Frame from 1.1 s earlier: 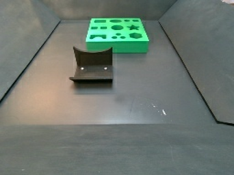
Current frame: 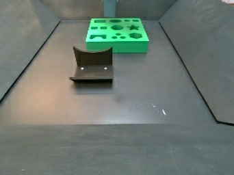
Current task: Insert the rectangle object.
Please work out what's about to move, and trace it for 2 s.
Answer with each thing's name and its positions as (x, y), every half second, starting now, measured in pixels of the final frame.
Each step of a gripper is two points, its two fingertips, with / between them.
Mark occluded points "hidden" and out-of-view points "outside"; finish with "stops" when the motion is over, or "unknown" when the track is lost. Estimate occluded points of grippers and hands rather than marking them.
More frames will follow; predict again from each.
blue rectangular block: (110, 4) (107, 8) (104, 8) (101, 8) (98, 9)
robot gripper: (103, 1)/(117, 1) (99, 6)/(114, 6) (96, 6)/(111, 6) (93, 7)/(107, 7) (90, 7)/(105, 7)

